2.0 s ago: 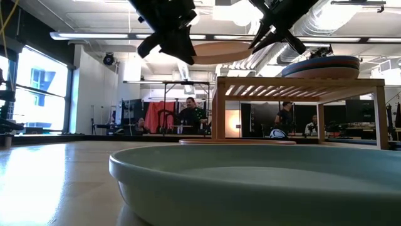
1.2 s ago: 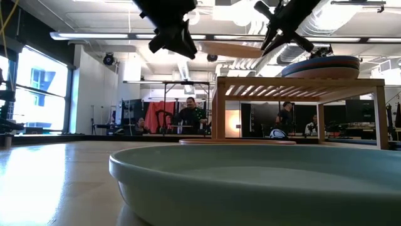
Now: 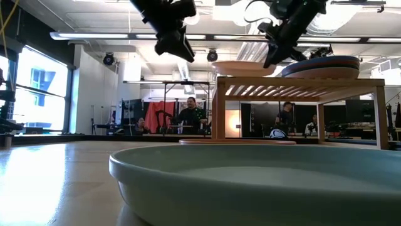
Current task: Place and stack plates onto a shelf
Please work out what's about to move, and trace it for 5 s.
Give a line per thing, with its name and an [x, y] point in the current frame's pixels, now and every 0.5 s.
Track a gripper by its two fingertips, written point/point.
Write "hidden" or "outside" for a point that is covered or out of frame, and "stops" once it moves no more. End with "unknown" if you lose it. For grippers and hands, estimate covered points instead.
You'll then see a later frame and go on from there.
peach plate: [244, 69] [251, 75] [249, 75] [249, 75] [249, 75] [250, 75] [253, 75] [252, 75] stops
robot's right gripper: [264, 68]/[264, 68] [267, 78]/[267, 78] [265, 77]/[265, 77] [265, 77]/[265, 77] [265, 77]/[265, 77] [265, 77]/[265, 77] [269, 76]/[270, 76] [269, 77]/[269, 77] [266, 82]/[266, 82] [264, 77]/[269, 80] [259, 45]/[263, 49]

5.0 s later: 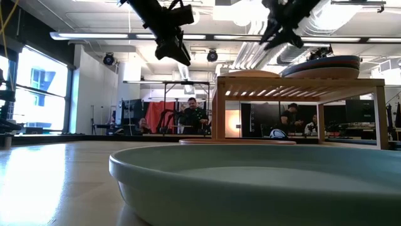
robot's right gripper: [259, 45]/[263, 49] [260, 12]/[263, 20] outside/[291, 8] [342, 18]/[356, 28] outside outside outside outside outside outside outside

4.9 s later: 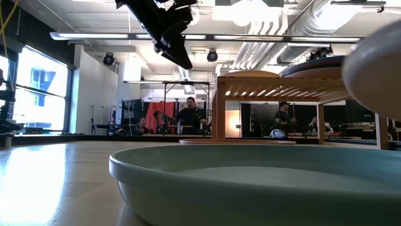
beige plate: [395, 72] [356, 60] [317, 50] [275, 50] [237, 49] [218, 44] [206, 41] [203, 28] [203, 27] [199, 27] [196, 31]
robot's left gripper: [189, 68]/[191, 68] [194, 48]/[197, 45] [187, 41]/[190, 39] [178, 49]/[181, 44] [175, 49]/[180, 43] [169, 50]/[175, 43] [169, 49]/[175, 43] [169, 51]/[175, 45] [173, 48]/[174, 47] stops
robot's right gripper: outside [342, 4]/[342, 4] [301, 8]/[301, 8] [277, 22]/[277, 22] [264, 23]/[264, 23] [248, 27]/[248, 27] [241, 30]/[241, 30] [234, 12]/[234, 12] [235, 13]/[235, 13] [234, 12]/[234, 12] [247, 18]/[243, 18]

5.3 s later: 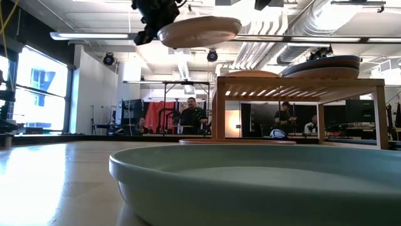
beige plate: [199, 32] [207, 34] [203, 42] [203, 43] [205, 41] [202, 44] [200, 46] [200, 46] [204, 45] [207, 45] [217, 50]
robot's left gripper: [177, 48]/[177, 48] [187, 45]/[187, 45] [183, 47]/[183, 47] [184, 46]/[184, 46] [186, 44]/[186, 44] [182, 48]/[182, 48] [181, 49]/[181, 49] [182, 49]/[182, 49] [185, 46]/[185, 46] [185, 48]/[186, 47] [189, 50]/[192, 47]
robot's right gripper: [259, 12]/[257, 12] [257, 8]/[261, 8] [238, 21]/[243, 23] [233, 33]/[238, 35] [233, 37]/[238, 39] [233, 36]/[237, 39] [226, 29]/[230, 32] [226, 29]/[229, 32] [228, 36]/[231, 39] [229, 37]/[230, 38] [238, 44]/[238, 44]

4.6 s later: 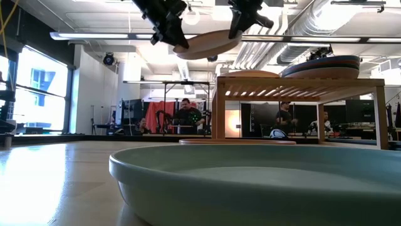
beige plate: [207, 45] [219, 52] [232, 54] [243, 60] [246, 67] [247, 70] [248, 72] stops
robot's left gripper: [186, 50]/[188, 49] [189, 47]/[192, 44] [187, 41]/[190, 37] [188, 39]/[191, 36] [185, 41]/[189, 38] [185, 42]/[188, 39] [185, 42]/[188, 39] [184, 42]/[188, 39] [180, 54]/[184, 49] [171, 74]/[175, 70] [173, 86]/[177, 81]
robot's right gripper: [230, 38]/[230, 38] [240, 45]/[240, 45] [248, 53]/[248, 53] [253, 60]/[253, 60] [258, 69]/[258, 69] [256, 70]/[256, 70] [257, 71]/[258, 73] [253, 62]/[256, 65] [250, 42]/[252, 46] [241, 27]/[244, 33] [239, 19]/[243, 25]

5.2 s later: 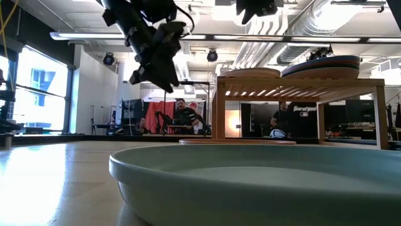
terracotta plate: [237, 146] [237, 146] [237, 146] [237, 146] [237, 146] [236, 145] [234, 146] [214, 140] [201, 96] [195, 62] [193, 47]
robot's left gripper: [172, 92]/[177, 87] [180, 112]/[186, 107] [186, 133]/[192, 129] [190, 142]/[195, 138] [191, 143]/[196, 139] [189, 147]/[194, 144] [189, 147]/[193, 145] [189, 147]/[189, 147] [184, 118]/[184, 118] [176, 65]/[176, 65] [171, 45]/[171, 45]
robot's right gripper: [239, 16]/[243, 23] [237, 12]/[241, 19] [237, 12]/[241, 19] [237, 12]/[241, 19] [236, 12]/[241, 19] [236, 12]/[241, 19] [236, 12]/[241, 19] [236, 12]/[241, 19] [236, 14]/[241, 20] [233, 18]/[237, 24] [226, 17]/[231, 23]

